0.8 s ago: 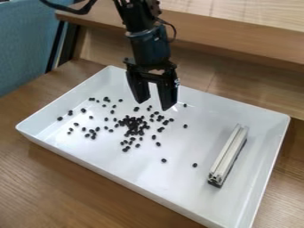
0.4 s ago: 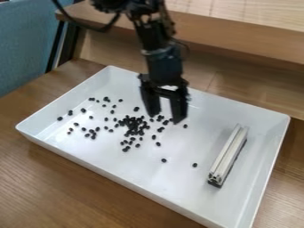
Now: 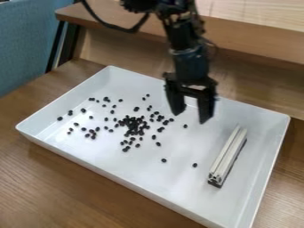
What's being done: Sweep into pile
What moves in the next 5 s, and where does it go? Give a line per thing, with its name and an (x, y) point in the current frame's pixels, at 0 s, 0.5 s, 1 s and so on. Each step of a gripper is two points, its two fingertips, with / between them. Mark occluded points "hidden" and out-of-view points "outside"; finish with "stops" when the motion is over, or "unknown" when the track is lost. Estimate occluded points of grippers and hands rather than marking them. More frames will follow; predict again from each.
silver aluminium bar: (228, 155) (228, 155) (228, 155) (226, 154) (217, 154) (189, 143) (158, 126) (138, 119) (118, 118) (99, 116) (92, 116)
black beans: (128, 125) (128, 125) (128, 125) (128, 125) (128, 125) (127, 124) (123, 121) (114, 119) (104, 119) (94, 119) (88, 118)
black robot gripper: (177, 114)/(203, 122) (191, 131)/(220, 141) (204, 148)/(236, 160) (212, 154)/(237, 165) (209, 153)/(226, 164) (183, 143)/(198, 153) (153, 126)/(167, 135) (133, 119)/(146, 128) (113, 118)/(127, 126) (93, 116)/(108, 124) (83, 116)/(100, 123)

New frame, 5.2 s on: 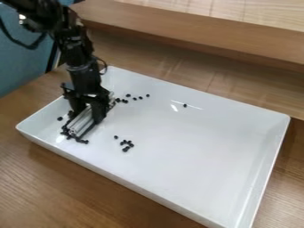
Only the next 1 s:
silver aluminium bar: (90, 115) (96, 118) (110, 121)
black robot gripper: (80, 116)/(98, 123) (86, 112)/(112, 118) (114, 91)/(140, 97)

